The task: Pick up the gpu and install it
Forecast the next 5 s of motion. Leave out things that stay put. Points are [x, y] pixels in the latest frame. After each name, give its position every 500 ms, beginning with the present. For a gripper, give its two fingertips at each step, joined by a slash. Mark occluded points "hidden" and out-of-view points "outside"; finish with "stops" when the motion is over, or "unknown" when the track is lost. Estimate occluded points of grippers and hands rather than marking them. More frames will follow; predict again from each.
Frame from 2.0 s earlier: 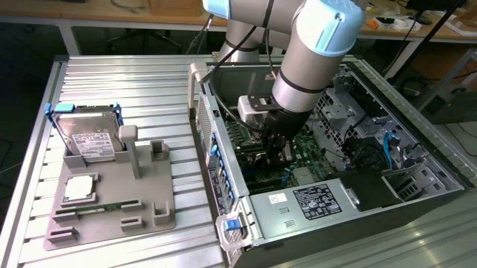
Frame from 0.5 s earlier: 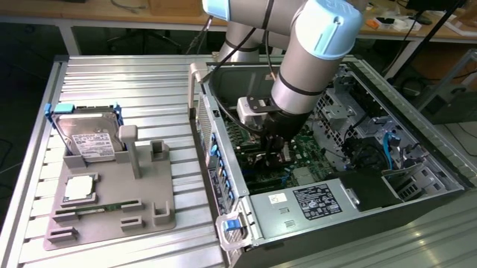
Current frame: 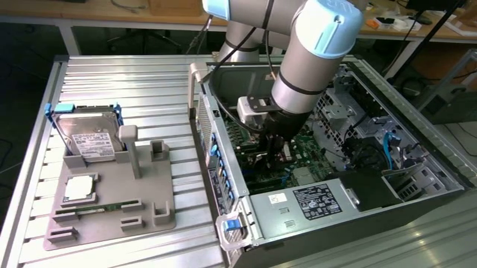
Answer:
gripper: [260, 153]/[265, 167] [262, 147]/[268, 164] [263, 143]/[269, 160] [264, 148]/[268, 156] [265, 149]/[267, 155] [265, 149]/[267, 155] [264, 147]/[268, 157] [264, 142]/[270, 156] [265, 140]/[271, 154] [267, 143]/[270, 151] [268, 147]/[268, 147]

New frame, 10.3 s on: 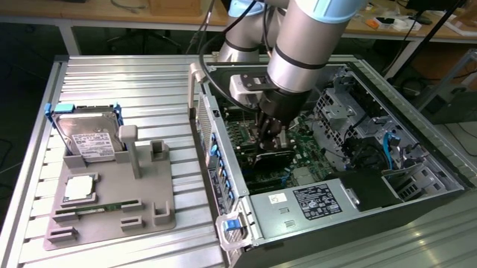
gripper: [260, 149]/[260, 149] [257, 149]/[257, 149] [256, 148]/[256, 148] [254, 148]/[254, 148] [252, 147]/[252, 147] [250, 147]/[250, 147] [247, 147]/[247, 147] [245, 147]/[245, 147] [241, 147]/[241, 147] [237, 147]/[237, 147] [234, 147]/[235, 148]

